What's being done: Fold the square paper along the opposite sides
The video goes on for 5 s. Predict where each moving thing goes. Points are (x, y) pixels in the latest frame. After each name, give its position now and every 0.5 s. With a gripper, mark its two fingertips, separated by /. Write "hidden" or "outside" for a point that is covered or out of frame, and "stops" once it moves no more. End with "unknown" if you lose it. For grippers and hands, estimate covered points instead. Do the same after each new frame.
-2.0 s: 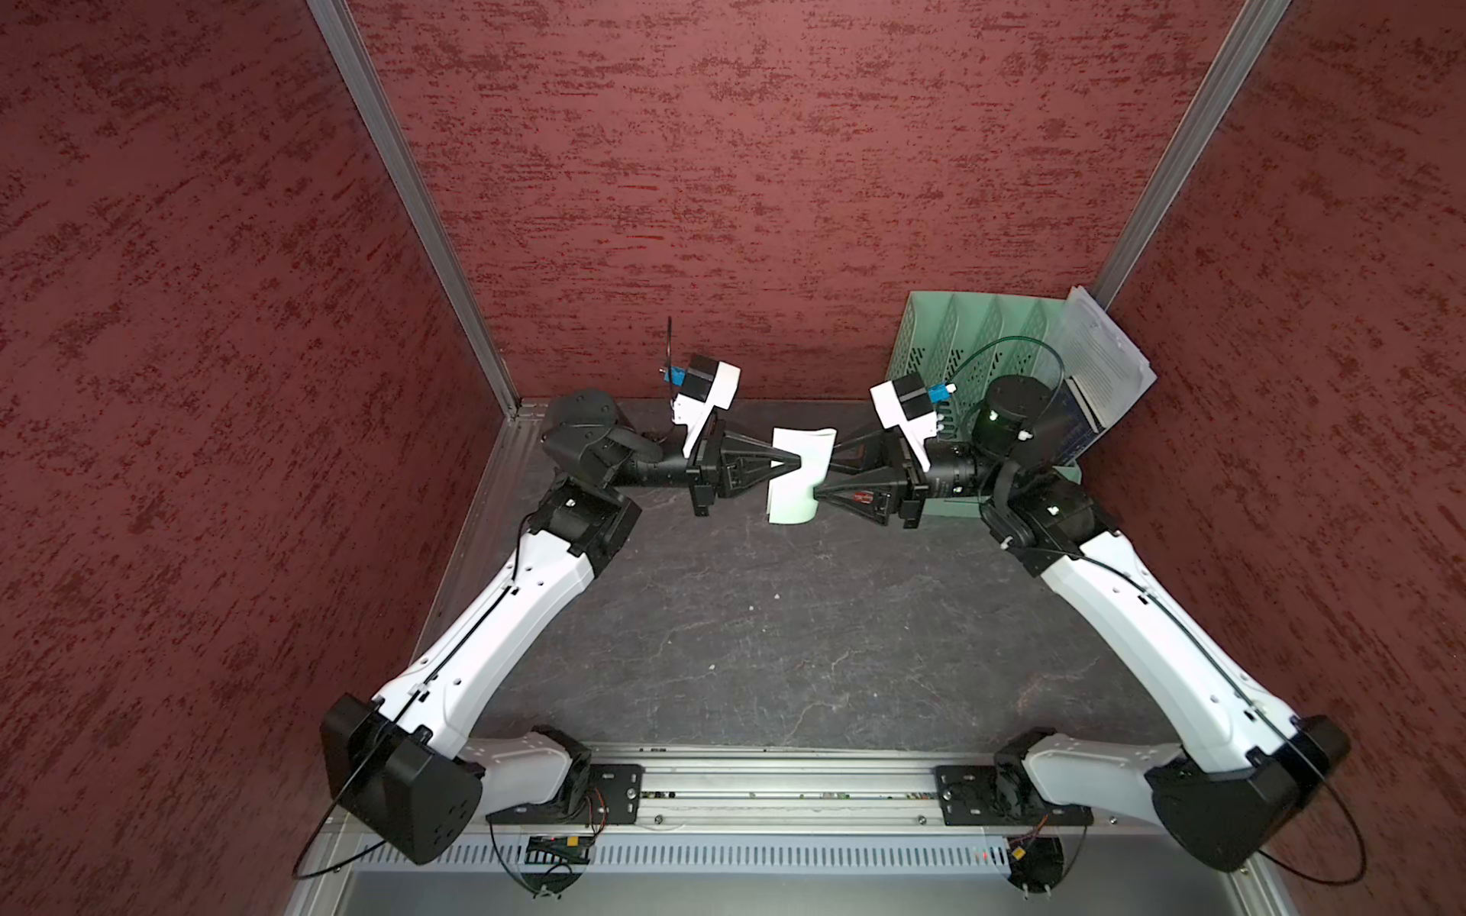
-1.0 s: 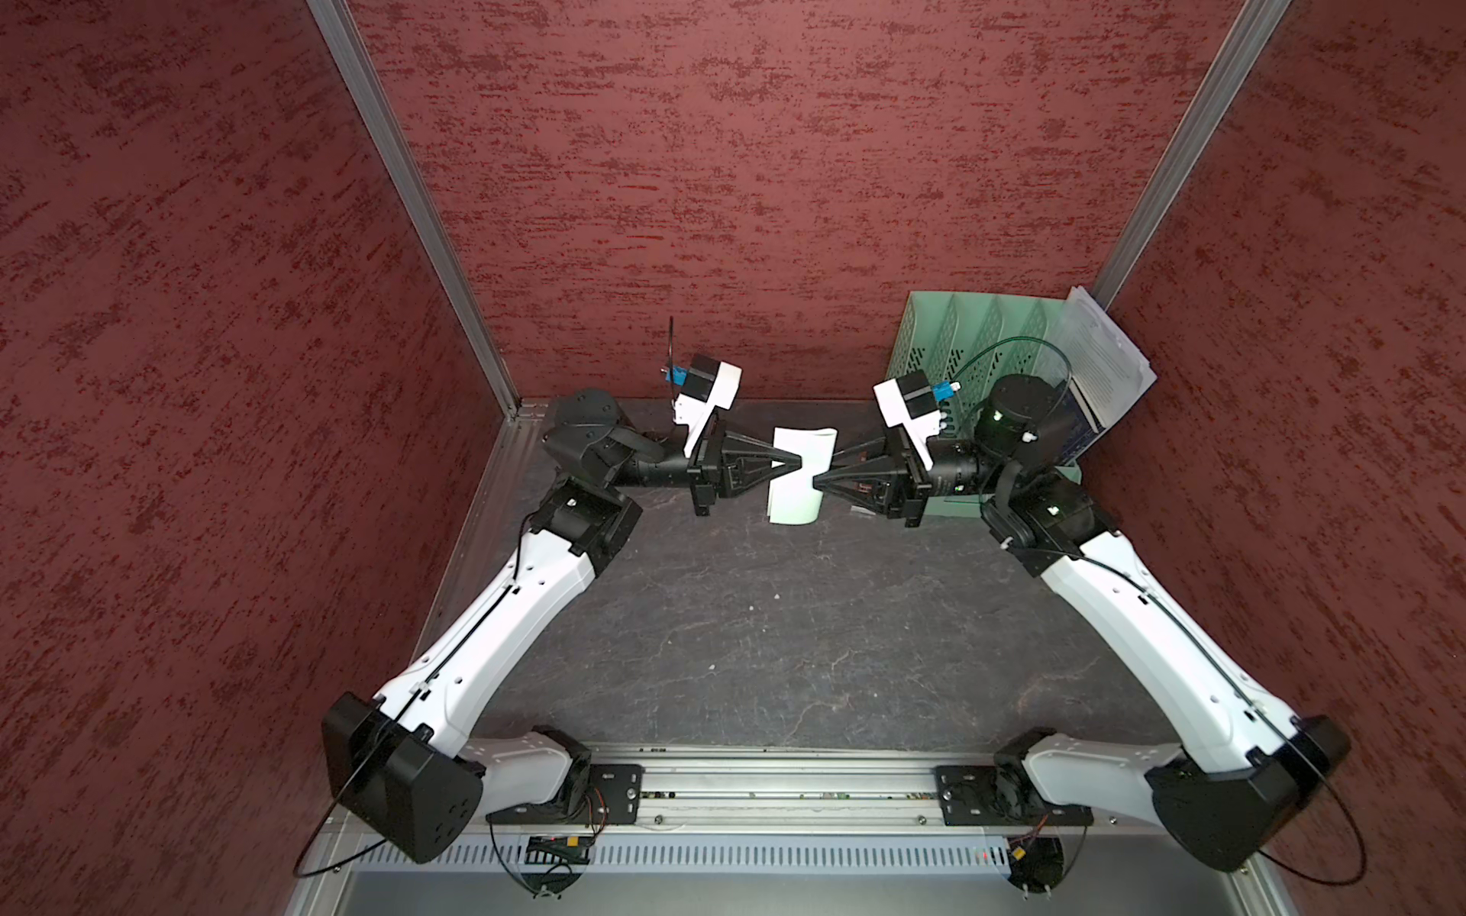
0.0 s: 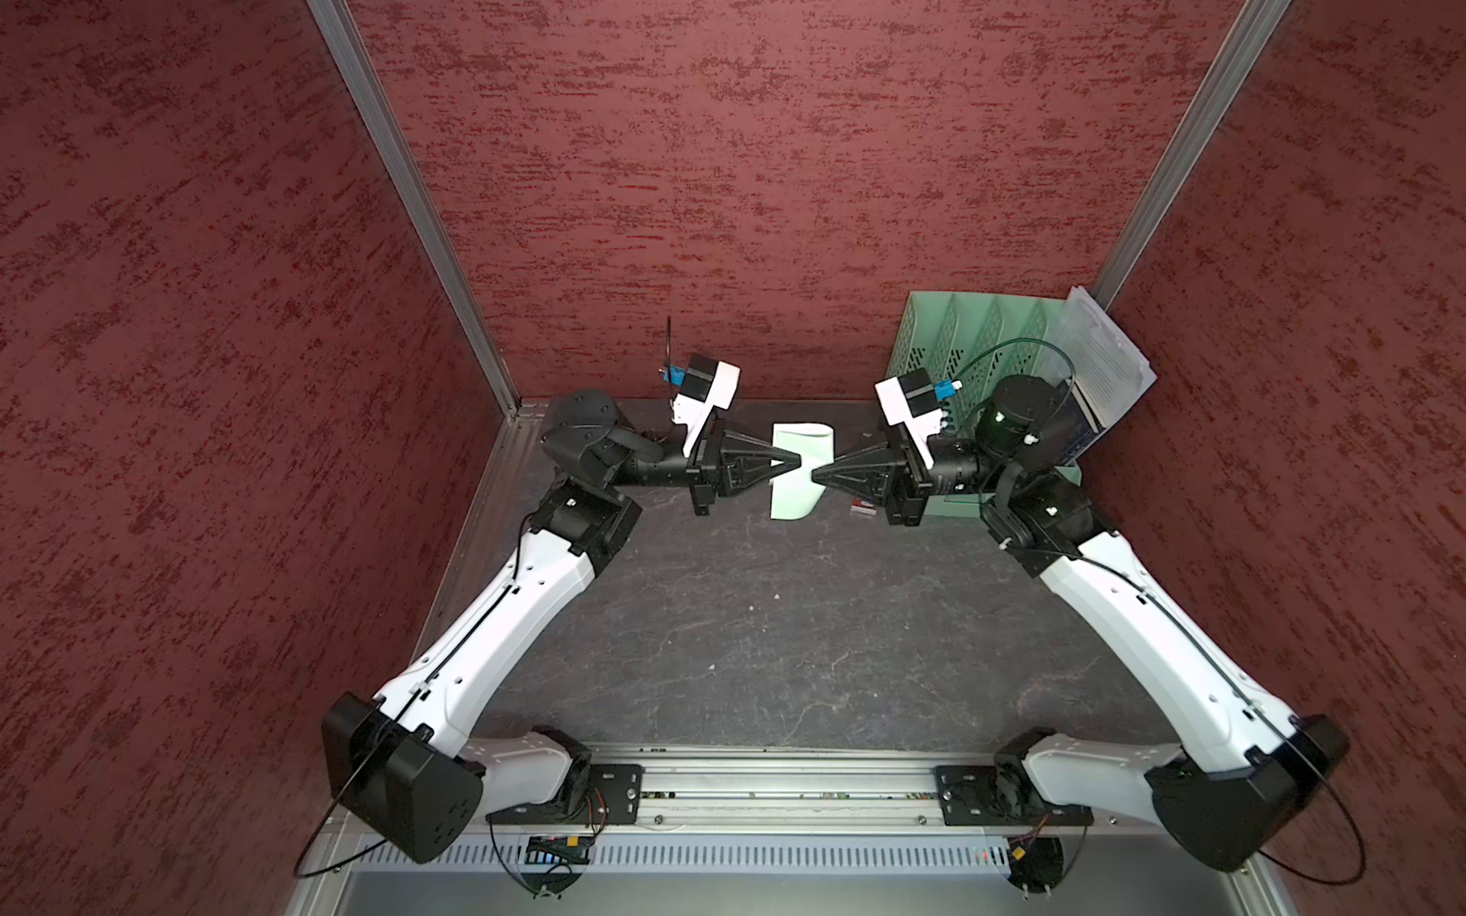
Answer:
robot's right gripper: (814, 471)/(814, 470) (815, 478)/(812, 459) (814, 469)/(813, 457) (815, 467)/(813, 447) (814, 455)/(813, 439) (814, 455)/(814, 432) (811, 468)/(810, 450) (812, 465)/(812, 464) (813, 476)/(812, 470) stops

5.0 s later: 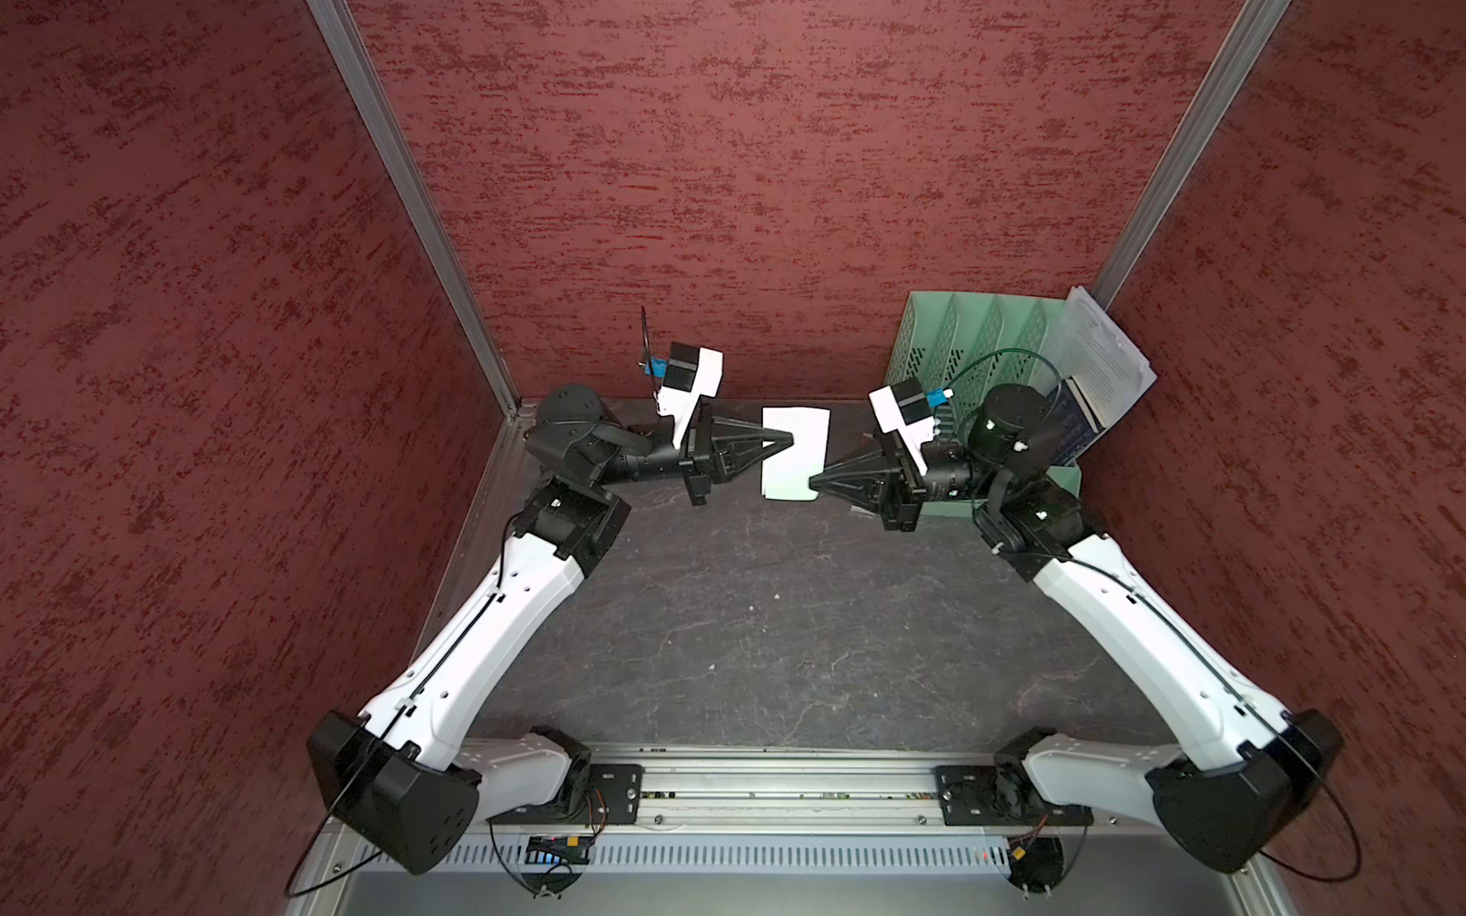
light green paper: (793, 453) (793, 451) (792, 449) (791, 443) (777, 488) (779, 595) (778, 622) stops
robot's left gripper: (791, 436)/(791, 436) (790, 433)/(790, 433) (790, 433)/(790, 433) (789, 430)/(789, 431) (772, 473)/(772, 474) (776, 591)/(783, 586) (772, 597)/(796, 581) (705, 558)/(760, 555) (549, 527)/(608, 514) (571, 527)/(625, 523) (574, 508)/(627, 506)
robot's right gripper: (810, 480)/(810, 480) (809, 484)/(809, 484) (809, 492)/(808, 486) (814, 520)/(808, 473) (849, 513)/(878, 456) (842, 504)/(884, 470) (842, 513)/(884, 486) (864, 500)/(917, 484) (939, 528)/(996, 534) (943, 515)/(997, 521) (940, 510)/(994, 516)

